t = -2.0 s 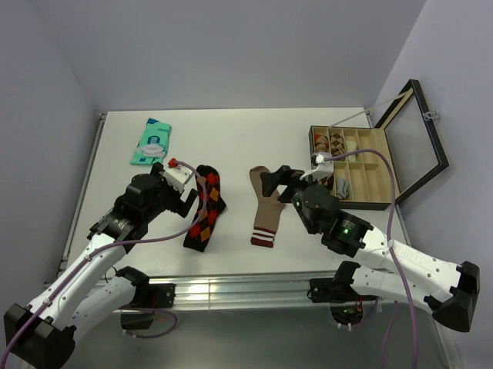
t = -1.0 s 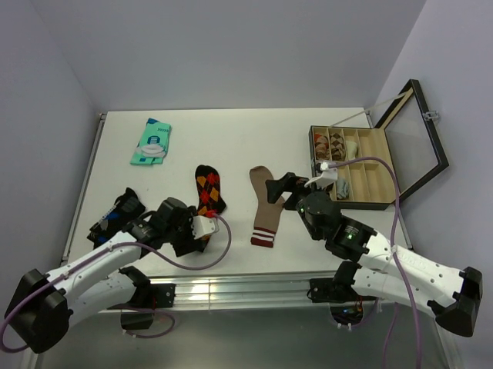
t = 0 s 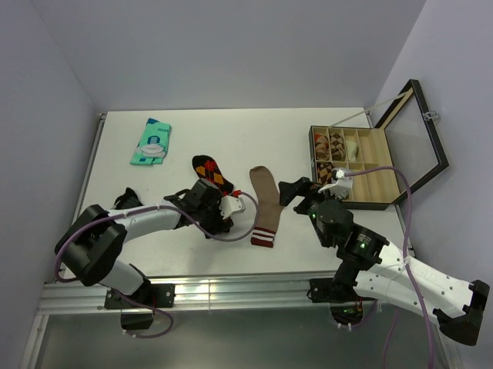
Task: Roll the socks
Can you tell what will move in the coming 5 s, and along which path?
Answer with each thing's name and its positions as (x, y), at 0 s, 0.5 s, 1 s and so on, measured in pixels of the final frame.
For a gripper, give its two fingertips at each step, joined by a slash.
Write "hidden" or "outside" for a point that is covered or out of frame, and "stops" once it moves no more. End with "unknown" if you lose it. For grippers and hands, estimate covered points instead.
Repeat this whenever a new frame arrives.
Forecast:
black, red and orange argyle sock: (216, 192) (216, 192) (216, 192) (216, 192) (216, 192) (217, 196) (218, 200) (215, 200) stops
robot's left gripper: (216, 215)/(221, 232) (216, 206)/(222, 226) (210, 217)/(213, 237) (214, 219)/(217, 236) (221, 221)/(222, 230) (222, 232)/(222, 233) (219, 234)/(219, 234) (213, 233)/(213, 233) stops
robot's right gripper: (281, 182)/(304, 187) (279, 183)/(302, 188) (277, 184)/(300, 189) (280, 185)/(302, 190) (279, 187)/(302, 192) (279, 186)/(302, 190) (271, 195)/(292, 194) (243, 219)/(260, 207) (226, 239)/(239, 225) (216, 243)/(228, 229) (210, 237)/(220, 224)

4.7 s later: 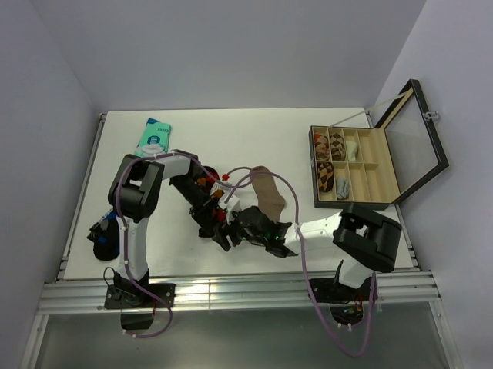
black, red and orange argyle sock: (214, 202) (214, 202) (214, 202) (214, 202) (213, 199) (212, 195) (212, 193) (213, 191) stops
robot's left gripper: (211, 233)/(212, 233) (212, 233)/(212, 233) (212, 233)/(212, 233) (213, 227)/(214, 230) (202, 207)/(205, 211) (188, 190)/(195, 198) (190, 191)/(198, 203) (203, 214)/(207, 229) (206, 212)/(208, 227) (213, 214)/(214, 227) (220, 214)/(221, 223)
robot's right gripper: (212, 238)/(223, 225) (210, 236)/(219, 226) (212, 233)/(214, 231) (214, 231)/(214, 231) (217, 229)/(217, 229) (216, 221)/(216, 221) (216, 220)/(216, 220) (217, 218)/(217, 218) (222, 217)/(222, 217) (226, 217)/(226, 217) (226, 217)/(226, 217)

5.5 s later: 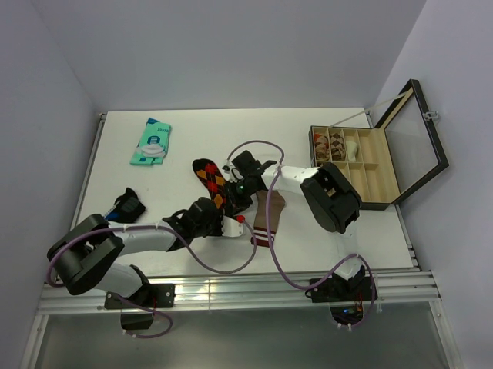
black, red and orange argyle sock: (214, 189) (214, 192) (215, 195) (214, 200) (213, 205) (213, 207) (213, 208) (213, 207) (213, 205) (214, 202) (211, 199)
robot's left gripper: (221, 219)/(221, 220) (220, 224)/(220, 225) (214, 223)/(215, 224) (212, 228)/(212, 229) (211, 232)/(212, 232) (210, 234)/(210, 234) (210, 234)/(211, 234) (210, 233)/(210, 233) (208, 222)/(210, 224) (198, 197)/(202, 204) (207, 217)/(211, 229)
robot's right gripper: (225, 217)/(228, 217) (232, 209)/(243, 209) (252, 206)/(263, 207) (235, 225)/(245, 217) (224, 232)/(232, 223) (215, 233)/(224, 224) (212, 234)/(221, 225) (214, 230)/(214, 230) (214, 228)/(214, 228) (222, 223)/(222, 223) (218, 223)/(218, 223)

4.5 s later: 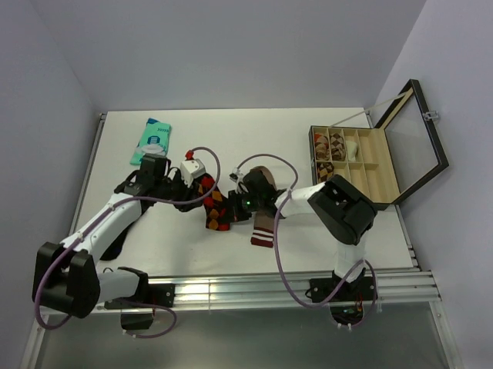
black, red and orange argyle sock: (214, 201) (211, 199) (210, 198) (211, 199) (215, 203) (223, 212) (224, 216) (224, 220) (220, 228) stops
robot's left gripper: (197, 197)/(202, 204) (207, 218)/(211, 230) (211, 221)/(213, 233) (214, 221)/(215, 226) (220, 229)/(220, 229) (220, 237)/(220, 237) (222, 237)/(222, 237) (222, 241)/(222, 241) (216, 250)/(216, 250) stops
robot's right gripper: (221, 223)/(221, 223) (218, 223)/(218, 223) (221, 224)/(221, 224) (222, 223)/(222, 223) (224, 220)/(232, 221) (250, 203)/(260, 206) (265, 213)/(274, 213) (242, 235)/(250, 228) (221, 240)/(230, 229) (218, 251)/(228, 238) (219, 255)/(227, 244)

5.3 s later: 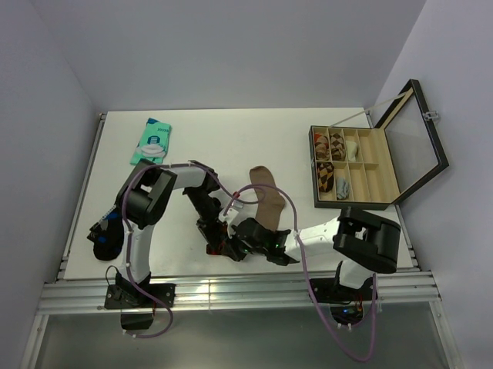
black, red and orange argyle sock: (218, 230) (216, 225) (215, 219) (213, 216) (211, 215) (211, 215) (214, 214) (215, 218) (213, 221) (210, 226) (205, 230)
robot's left gripper: (215, 248)/(216, 248) (213, 232)/(215, 234) (200, 207)/(203, 213) (206, 219)/(209, 231) (214, 224)/(216, 239) (216, 228)/(218, 243) (221, 235)/(221, 235) (222, 243)/(222, 243) (214, 237)/(214, 237) (207, 249)/(207, 249) (202, 254)/(202, 254)
robot's right gripper: (222, 251)/(223, 249) (219, 248)/(221, 246) (219, 242)/(221, 241) (217, 237)/(220, 236) (221, 238)/(223, 237) (221, 238)/(223, 237) (224, 237)/(231, 236) (241, 219)/(251, 219) (250, 221)/(260, 221) (225, 235)/(233, 228) (210, 257)/(219, 244)

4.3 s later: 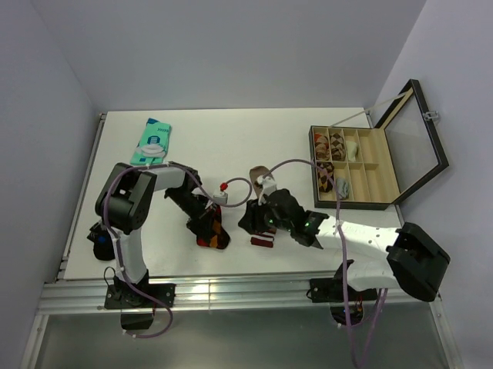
black, red and orange argyle sock: (212, 224) (207, 228) (202, 232) (200, 234) (199, 233) (198, 227) (198, 227) (199, 228) (200, 230) stops
robot's left gripper: (211, 242)/(211, 242) (203, 254)/(203, 254) (202, 254)/(202, 254) (202, 254)/(202, 254) (201, 251)/(201, 252) (202, 239)/(201, 241) (195, 228)/(195, 230) (196, 218)/(197, 220) (203, 221)/(203, 222) (205, 218)/(207, 220) (207, 186)/(211, 191)
robot's right gripper: (238, 224)/(247, 220) (215, 252)/(224, 241) (199, 258)/(209, 243) (202, 260)/(209, 248) (204, 254)/(205, 253) (204, 248)/(206, 245) (204, 249)/(206, 246) (204, 250)/(206, 247) (202, 256)/(204, 252) (205, 253)/(207, 250) (206, 252)/(208, 250)

